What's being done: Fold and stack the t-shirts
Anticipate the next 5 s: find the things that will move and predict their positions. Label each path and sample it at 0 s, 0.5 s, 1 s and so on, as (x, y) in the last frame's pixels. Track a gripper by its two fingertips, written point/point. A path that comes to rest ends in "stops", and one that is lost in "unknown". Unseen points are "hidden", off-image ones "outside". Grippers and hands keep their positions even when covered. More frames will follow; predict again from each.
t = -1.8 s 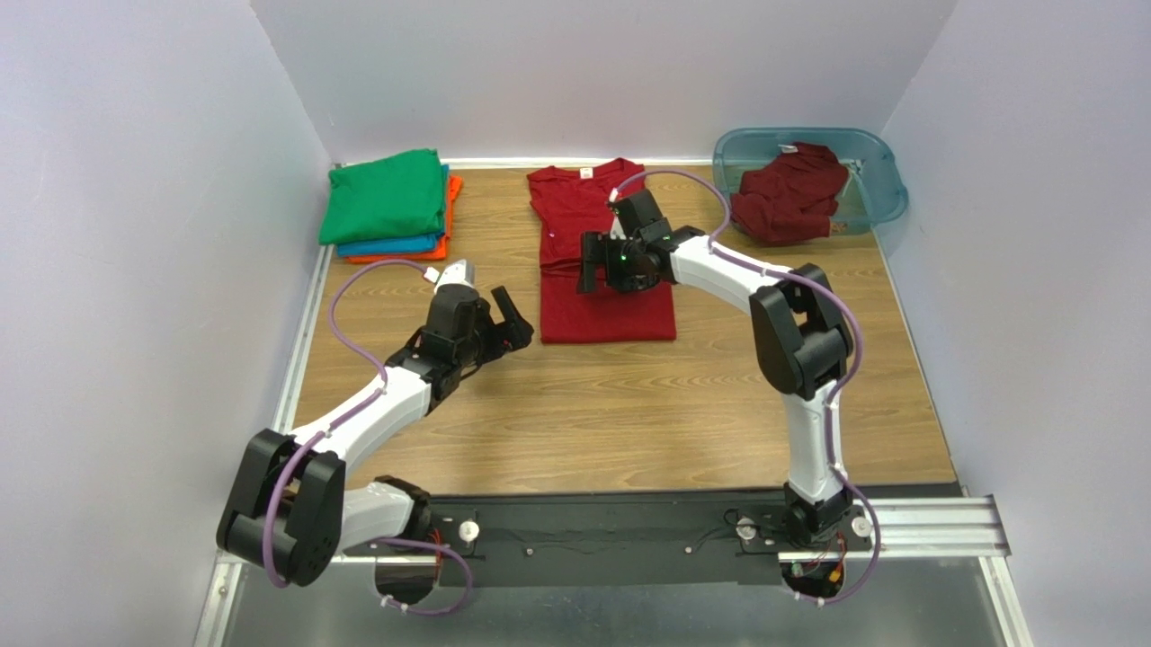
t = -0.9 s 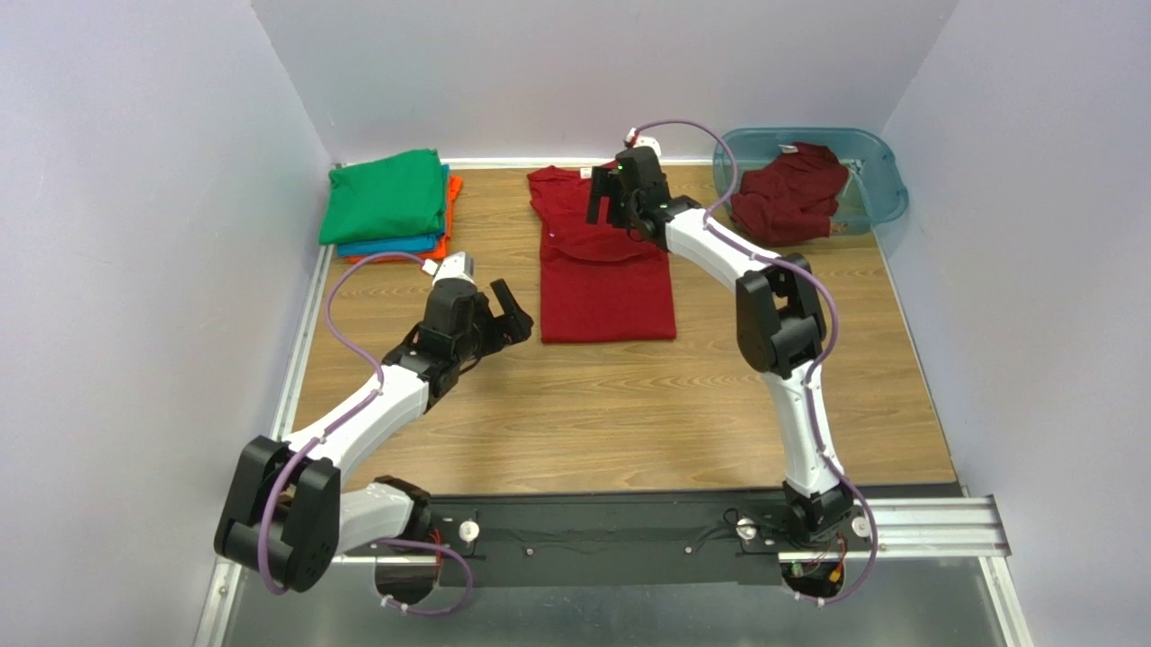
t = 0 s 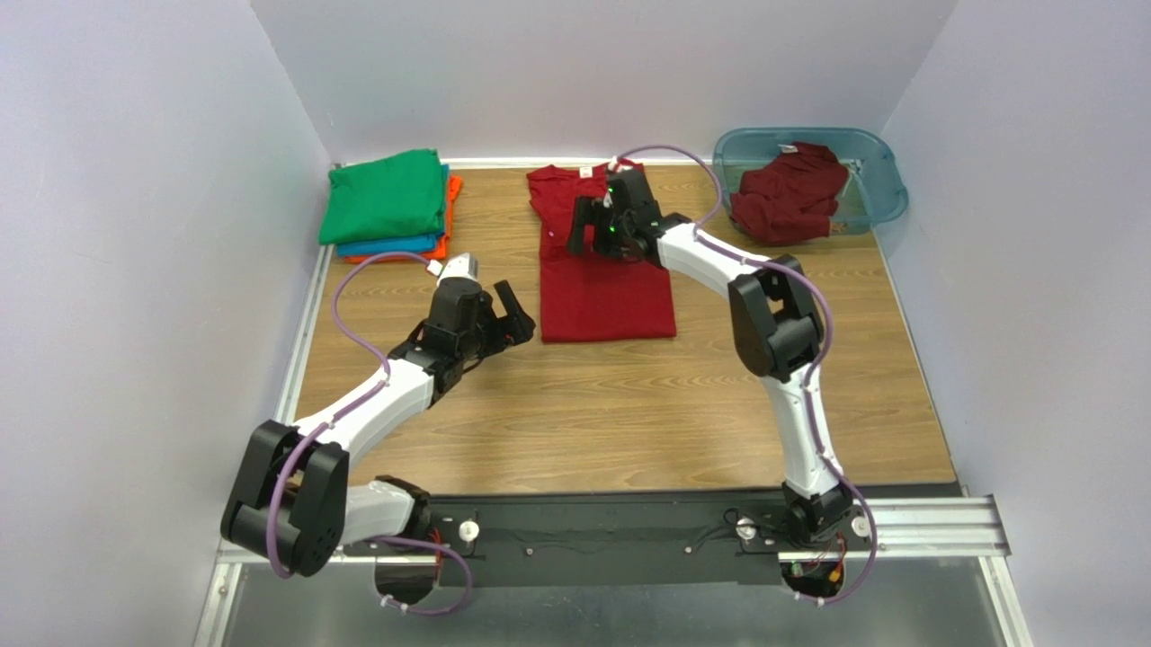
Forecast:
red t-shirt: (601, 253) (601, 253) (601, 253) (601, 253) (598, 255) (596, 258) (590, 268) (588, 298) (574, 318) stops
left gripper: (529, 334)/(502, 282) (534, 337)/(509, 285) (540, 337)/(523, 300) (546, 336)/(538, 322) (545, 339)/(540, 328) (544, 341)/(540, 332) (540, 352)/(536, 345) (532, 358)/(531, 350) (509, 349)/(509, 342) (496, 341)/(496, 334) (496, 314)/(494, 306)
right gripper: (581, 199)/(572, 250) (631, 192)/(617, 246) (666, 216)/(648, 272) (686, 255)/(665, 311) (680, 276)/(662, 330) (679, 293)/(666, 336) (674, 329)/(667, 347) (664, 359)/(660, 366) (656, 347)/(655, 356) (640, 329)/(640, 337) (634, 300)/(632, 307)

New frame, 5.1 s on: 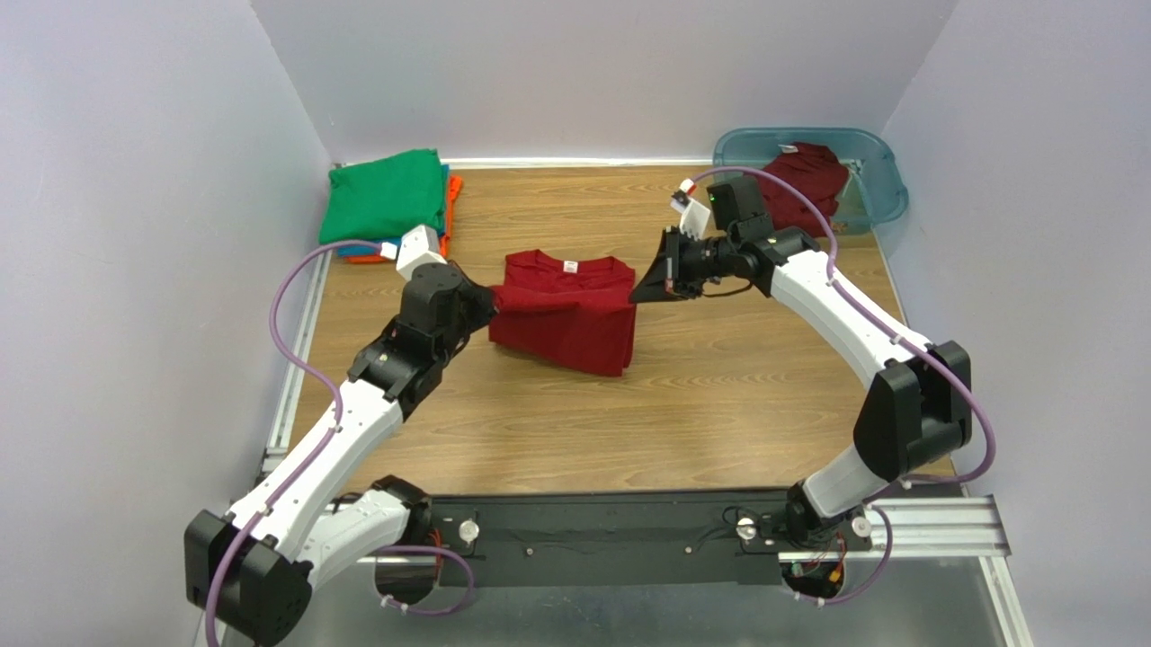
red t-shirt: (565, 313) (559, 297) (559, 284) (562, 270) (563, 264) (562, 265) (560, 269) (559, 287) (574, 337) stops
left gripper: (496, 307)/(495, 298) (496, 266)/(493, 257) (507, 230)/(504, 221) (524, 213)/(520, 206) (538, 189)/(507, 172) (546, 211)/(524, 159) (554, 242)/(535, 193) (550, 282)/(528, 234) (565, 352)/(541, 301) (527, 349)/(499, 297) (522, 354)/(509, 320)
right gripper: (633, 293)/(631, 300) (633, 270)/(633, 277) (637, 259)/(637, 266) (639, 249)/(640, 258) (624, 231)/(655, 253) (590, 264)/(629, 278) (565, 298)/(601, 310) (579, 324)/(614, 332) (616, 379)/(651, 384) (667, 276)/(644, 337) (683, 270)/(662, 331)

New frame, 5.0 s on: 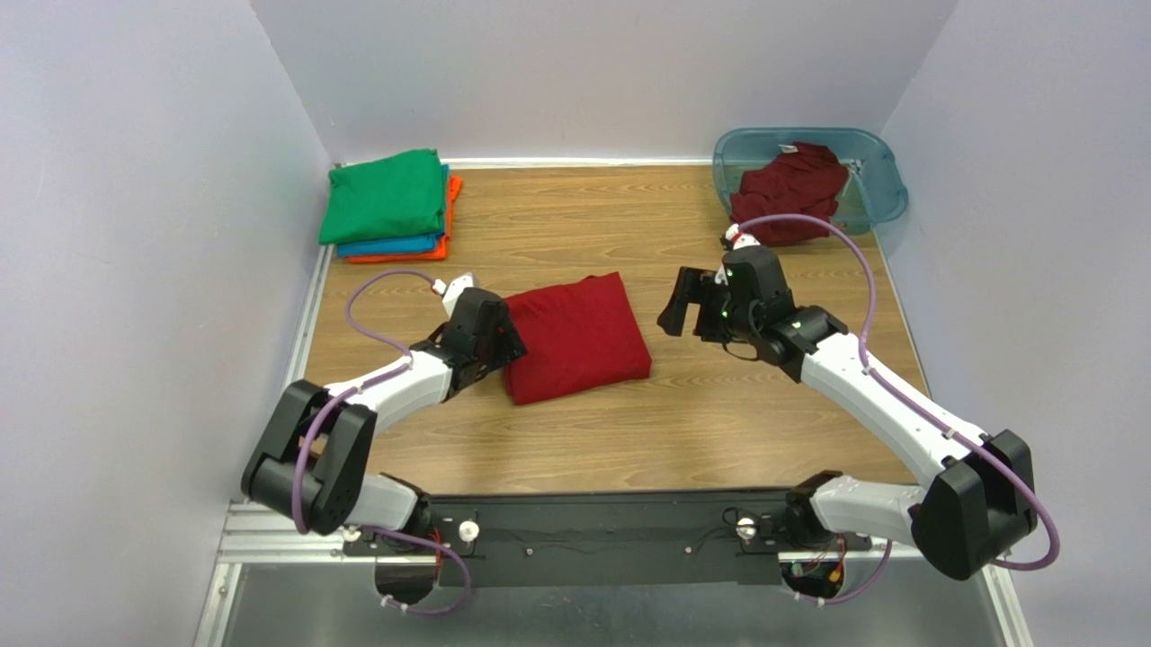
red t-shirt: (574, 338) (581, 333) (578, 325) (536, 295) (466, 225) (419, 185) (419, 142) (407, 181) (396, 187) (385, 185) (385, 194)
left gripper: (522, 354)/(509, 320) (528, 341)/(521, 311) (535, 309)/(532, 289) (523, 248)/(518, 238) (461, 166)/(450, 159) (417, 117)/(409, 110) (414, 76)/(405, 70) (385, 111)/(375, 107) (364, 123)/(353, 118) (348, 130)/(336, 124) (357, 137)/(301, 134)
right gripper: (683, 270)/(662, 331) (680, 274)/(665, 335) (682, 276)/(669, 337) (691, 273)/(676, 336) (694, 277)/(680, 340) stops

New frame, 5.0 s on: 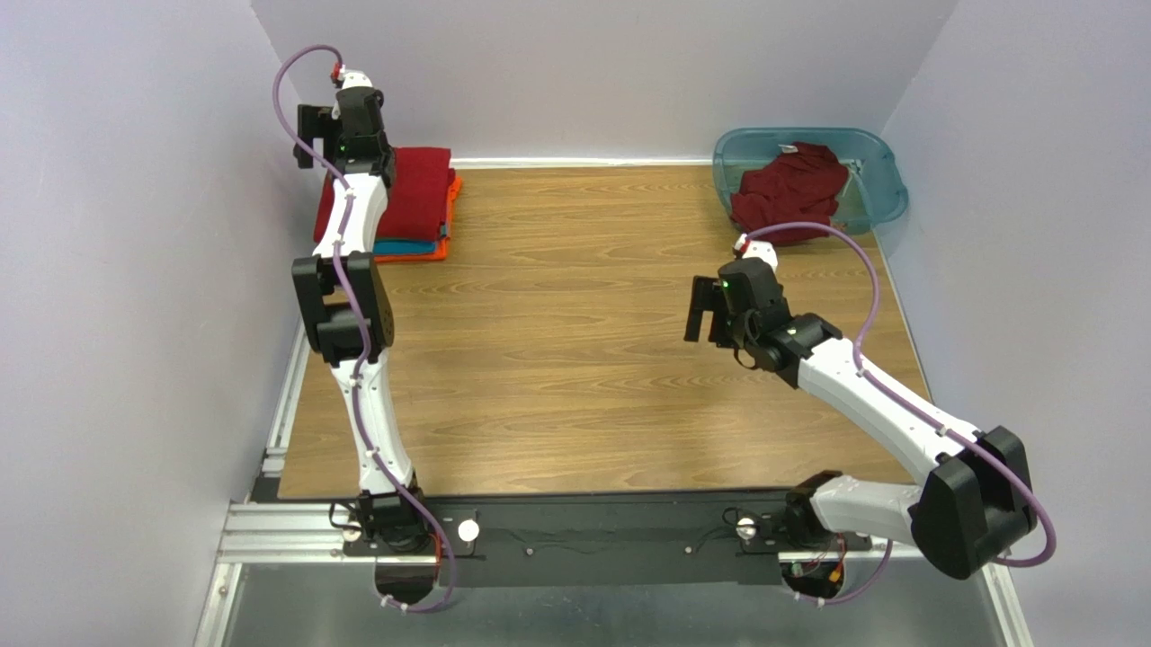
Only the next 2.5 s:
left gripper: (356, 140)/(302, 137) (365, 86)/(279, 91) (429, 86)/(333, 99) (488, 216)/(433, 212) (505, 307)/(465, 291) (487, 304)/(450, 293)
right gripper: (698, 279)/(689, 340) (701, 274)/(690, 338) (708, 276)/(695, 341) (725, 293)/(705, 353) (748, 303)/(719, 360) (745, 307)/(718, 363)

